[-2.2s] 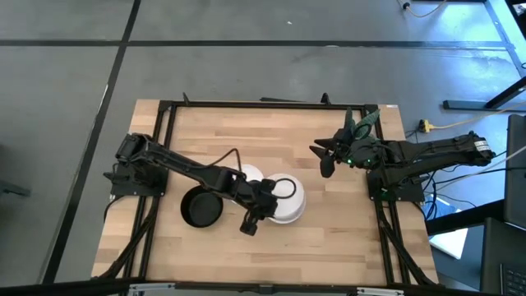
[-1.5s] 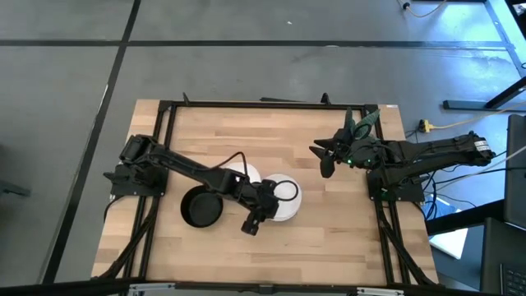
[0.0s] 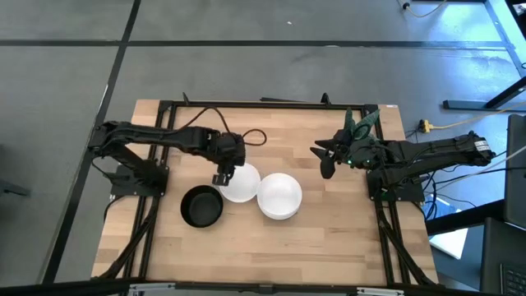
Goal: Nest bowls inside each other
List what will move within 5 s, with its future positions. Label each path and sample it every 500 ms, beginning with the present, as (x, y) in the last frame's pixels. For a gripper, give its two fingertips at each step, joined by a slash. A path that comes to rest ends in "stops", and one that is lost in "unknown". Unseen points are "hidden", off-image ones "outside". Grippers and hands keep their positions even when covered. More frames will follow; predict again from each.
white bowl: (239, 183) (239, 183) (239, 183) (239, 183) (238, 181) (237, 180) (236, 179) (235, 177) stops
robot's left gripper: (236, 161)/(235, 168) (231, 162)/(231, 168) (232, 162)/(232, 168) (232, 164)/(233, 170) (232, 165)/(233, 171) (233, 165)/(234, 171) (233, 164)/(234, 170) (232, 159)/(233, 165) (237, 153)/(239, 159) (237, 152)/(238, 158) (232, 156)/(233, 161)

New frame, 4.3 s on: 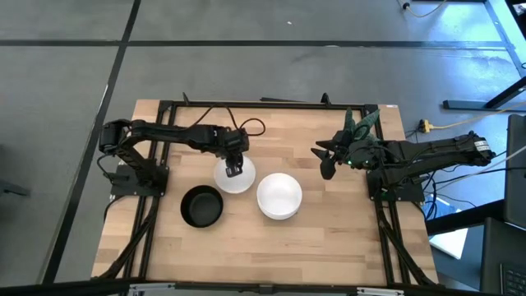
robot's left gripper: (238, 152)/(239, 158) (235, 155)/(236, 161) (231, 157)/(232, 162) (231, 159)/(231, 159) (230, 158)/(230, 158) (228, 149)/(228, 149) (228, 146)/(228, 146) (230, 143)/(230, 149) (233, 150)/(232, 157) (231, 151)/(231, 158) (231, 155)/(231, 156)

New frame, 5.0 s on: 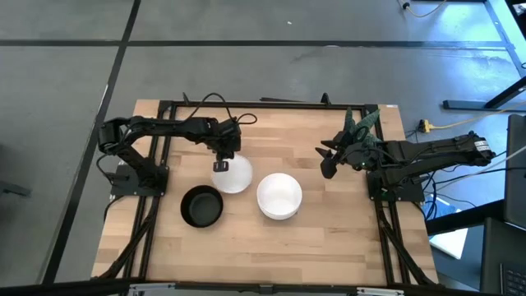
white bowl: (279, 195) (279, 195) (279, 195) (279, 195) (279, 195) (272, 194) (267, 191) stops
white bowl: (279, 199) (279, 199) (279, 199) (279, 199) (279, 199) (272, 197) (268, 194) stops
white bowl: (232, 173) (237, 170) (242, 167) (258, 175) (273, 186) (270, 191) (266, 190) stops
black bowl: (201, 206) (198, 209) (195, 213) stops
robot's left gripper: (231, 155)/(231, 156) (231, 154)/(231, 154) (241, 148)/(241, 148) (263, 147)/(263, 147) (278, 162)/(278, 162) (273, 171)/(273, 171) (266, 164)/(266, 165) (267, 163)/(267, 167) (271, 161)/(271, 169) (269, 150)/(268, 161) (239, 150)/(238, 161)

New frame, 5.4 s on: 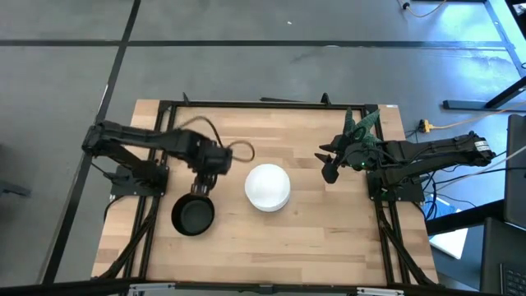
black bowl: (193, 214) (193, 214) (193, 214) (194, 214) (196, 215) (200, 213) (220, 197) (253, 176) (264, 178) (264, 180) (264, 183)
robot's left gripper: (212, 169)/(211, 180) (204, 190)/(202, 200) (206, 192)/(203, 202) (205, 191)/(204, 199) (204, 196)/(204, 196) (203, 195)/(203, 195) (217, 178)/(217, 178) (246, 157)/(246, 157) (258, 161)/(258, 161) (257, 163)/(257, 163) (256, 165)/(257, 166)

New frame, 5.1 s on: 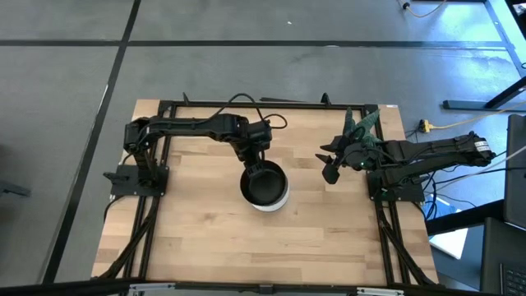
robot's left gripper: (256, 166)/(257, 166) (258, 163)/(260, 168) (260, 132)/(263, 139) (242, 115)/(246, 124) (222, 123)/(225, 131) (215, 124)/(218, 132) (204, 121)/(210, 127) stops
robot's right gripper: (316, 155)/(320, 148) (316, 155)/(320, 148) (325, 146)/(329, 139) (337, 140)/(341, 133) (338, 140)/(341, 132) (339, 139)/(344, 132) (345, 134)/(350, 127) stops

